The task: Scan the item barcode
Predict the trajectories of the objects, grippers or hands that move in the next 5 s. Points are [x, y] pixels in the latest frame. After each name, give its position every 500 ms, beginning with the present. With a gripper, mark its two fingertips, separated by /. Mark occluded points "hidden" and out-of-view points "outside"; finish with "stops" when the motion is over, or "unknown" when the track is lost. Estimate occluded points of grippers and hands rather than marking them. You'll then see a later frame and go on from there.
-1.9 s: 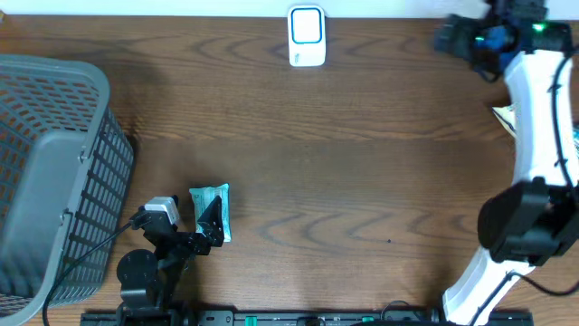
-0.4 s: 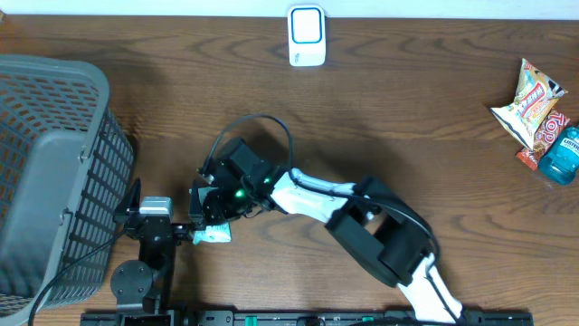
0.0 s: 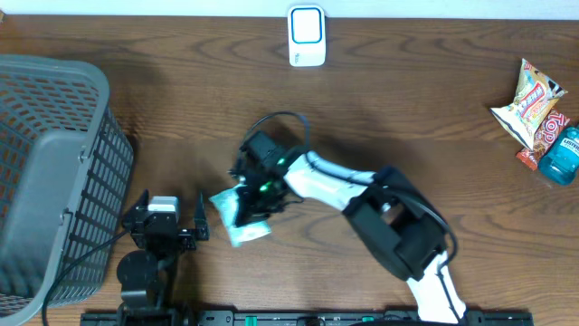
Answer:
light teal packet: [240, 216] [299, 182] [299, 182] [299, 179] [302, 178] [303, 179] [303, 179] [302, 177] [304, 176] [303, 181] [300, 185]
robot's right gripper: [241, 224]/[241, 224] [302, 186]/[308, 184] [277, 189]/[281, 187] [283, 213]/[285, 212] [334, 179]/[342, 177] [298, 160]/[326, 186] [308, 165]/[327, 186] [313, 174]/[313, 174] [323, 147]/[323, 147] [324, 153]/[342, 153] [271, 161]/[294, 170]

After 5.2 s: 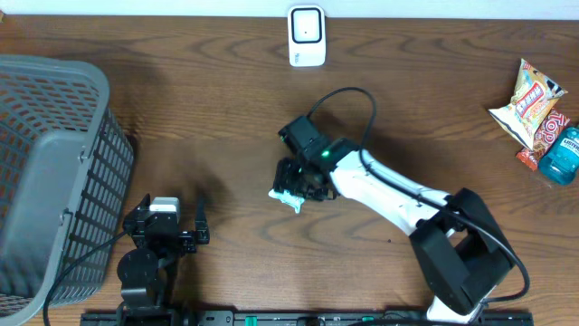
light teal packet: [299, 187] [301, 187] [304, 187] [306, 198] [306, 208] [298, 207] [291, 212] [308, 134] [348, 112] [387, 90] [448, 102]
robot's right gripper: [276, 187]/[299, 192] [327, 187]/[350, 186] [306, 193]/[335, 169] [328, 201]/[337, 187] [311, 220]/[311, 220] [306, 219]/[305, 218] [299, 227]/[298, 227] [318, 140]/[318, 140] [326, 61]/[326, 61] [364, 82]/[364, 82] [490, 109]/[517, 113]

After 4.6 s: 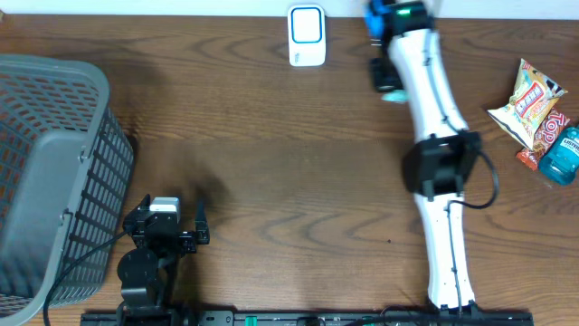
light teal packet: [394, 86] [462, 106] [502, 119] stops
yellow snack bag: [529, 103] [539, 103] [545, 102] stops
red candy bar: [543, 139] [551, 140] [556, 140] stops
robot's left gripper: [151, 195]/[199, 198] [151, 195]/[199, 198] [151, 195]/[199, 198] [151, 195]/[199, 198] [151, 195]/[200, 198] [151, 195]/[200, 198] [151, 195]/[200, 198] [151, 195]/[200, 198] [149, 183]/[198, 185] [155, 183]/[204, 187] [155, 183]/[205, 187]
robot's right gripper: [399, 88]/[400, 88] [484, 105]/[529, 115] [532, 43]/outside [557, 132]/outside [473, 175]/[543, 176] [418, 182]/[473, 172] [410, 188]/[460, 180] stops

